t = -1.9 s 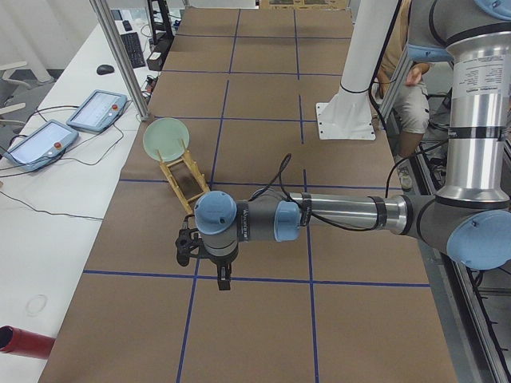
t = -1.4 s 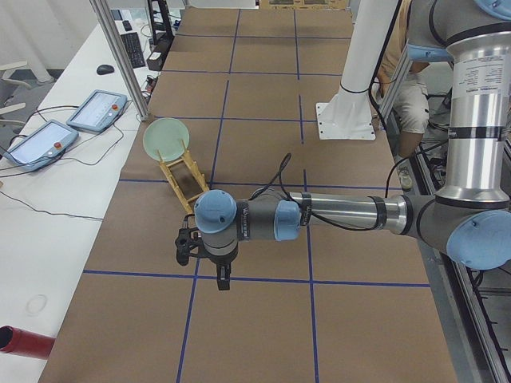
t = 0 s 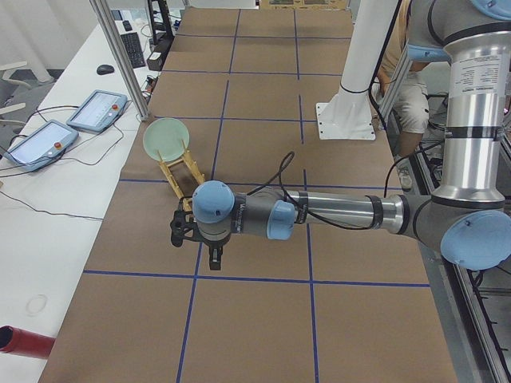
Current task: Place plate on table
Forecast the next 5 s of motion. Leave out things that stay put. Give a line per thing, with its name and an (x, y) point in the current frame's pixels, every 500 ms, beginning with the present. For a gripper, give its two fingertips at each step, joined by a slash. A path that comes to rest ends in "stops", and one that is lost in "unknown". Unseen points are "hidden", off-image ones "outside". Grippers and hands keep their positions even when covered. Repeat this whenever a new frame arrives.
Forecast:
pale green plate: (166, 140) (166, 140) (166, 140) (166, 140) (166, 140) (166, 140) (166, 139) (172, 132) (191, 114) (215, 111) (243, 125)
robot's left gripper: (216, 261)/(218, 232) (187, 214)/(185, 187) (172, 163)/(167, 139) (167, 140)/(158, 117) (165, 129)/(156, 108) (163, 127)/(155, 109) (160, 123)/(157, 115) (159, 104)/(159, 104) (170, 81)/(170, 80) (204, 90)/(204, 89) (234, 110)/(234, 109)

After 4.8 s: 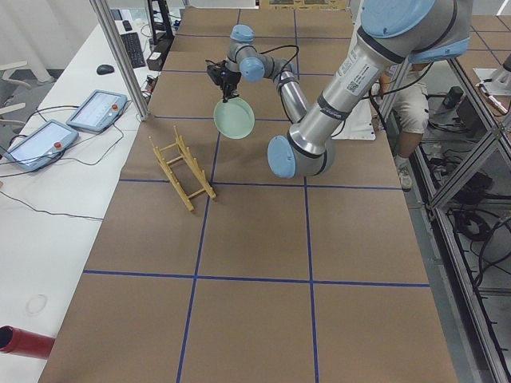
pale green plate: (234, 118) (256, 135) (258, 140) (259, 144) (260, 146) stops
robot's left gripper: (222, 100)/(222, 100) (247, 122)/(247, 122) (250, 128)/(249, 128) (252, 133)/(252, 133) (255, 135)/(254, 134) (237, 124)/(233, 116) (202, 136)/(202, 124) (191, 209)/(198, 188) (223, 274)/(228, 244) (232, 283)/(235, 253) (231, 279)/(233, 249)

